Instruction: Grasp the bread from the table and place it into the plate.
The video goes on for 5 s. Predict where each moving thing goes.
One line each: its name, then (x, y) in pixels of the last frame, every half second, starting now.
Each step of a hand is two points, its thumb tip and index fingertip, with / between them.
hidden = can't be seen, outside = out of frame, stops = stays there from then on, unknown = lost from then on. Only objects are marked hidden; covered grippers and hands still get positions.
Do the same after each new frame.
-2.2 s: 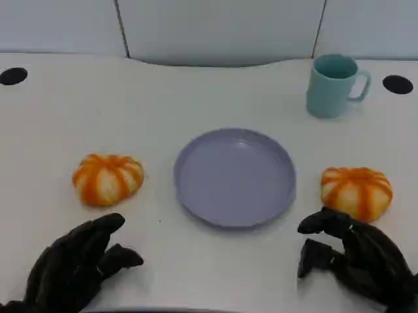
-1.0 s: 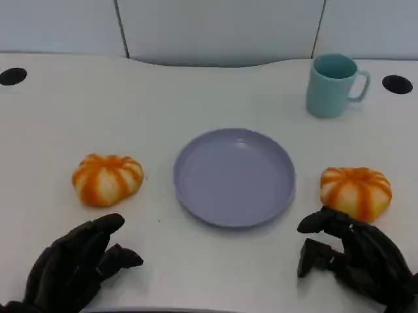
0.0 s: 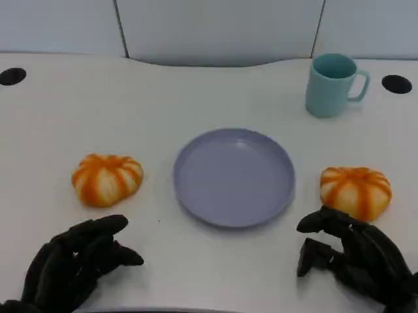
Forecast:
left robot hand: (142, 261)/(126, 220) (136, 254)/(135, 212) (127, 242)/(138, 192) (112, 220)/(120, 136) (104, 214)/(114, 120) (93, 199)/(109, 120) (95, 195)/(118, 135) (97, 193)/(122, 149) (97, 196)/(113, 160) (97, 198)/(110, 164) (97, 199)/(110, 165)

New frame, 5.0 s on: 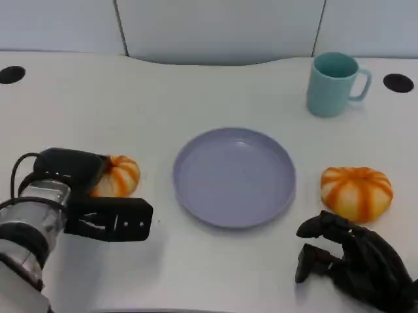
orange striped bread: (106, 179) (105, 179) (106, 177) (108, 158) (119, 128) (153, 131) (187, 133) (216, 140) (233, 152) (231, 160) (232, 156)
left robot hand: (97, 199)/(110, 165) (96, 199)/(108, 165) (95, 197)/(107, 163) (96, 181)/(108, 146) (106, 156)/(117, 118) (139, 157)/(153, 121) (173, 158)/(188, 123) (201, 163)/(218, 129) (218, 173)/(236, 141) (216, 180)/(236, 150) (215, 179)/(237, 148)
right robot hand: (298, 281)/(298, 234) (298, 283)/(297, 235) (298, 284)/(297, 237) (297, 284)/(297, 237) (297, 284)/(296, 237) (297, 284)/(296, 237) (296, 284)/(296, 237) (294, 285)/(293, 238) (289, 287)/(288, 239) (287, 289)/(287, 242) (286, 289)/(286, 242)

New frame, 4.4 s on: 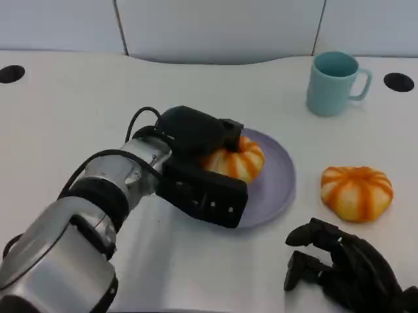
orange striped bread: (231, 160) (232, 157) (233, 153) (236, 151) (239, 152) stops
left robot hand: (216, 181)/(236, 150) (215, 180)/(237, 148) (214, 179)/(237, 147) (213, 178)/(238, 146) (214, 177)/(237, 146) (211, 174)/(235, 145) (200, 169)/(223, 123) (196, 174)/(216, 125) (189, 177)/(206, 126) (176, 185)/(190, 132) (163, 207)/(170, 158)

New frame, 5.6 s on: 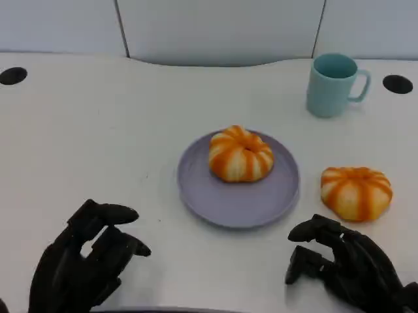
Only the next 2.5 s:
left robot hand: (150, 252)/(137, 216) (137, 263)/(114, 226) (130, 265)/(108, 227) (132, 265)/(109, 226) (134, 262)/(111, 223) (134, 262)/(111, 224)
right robot hand: (289, 282)/(289, 238) (290, 282)/(290, 236) (293, 281)/(292, 234) (297, 275)/(298, 229) stops

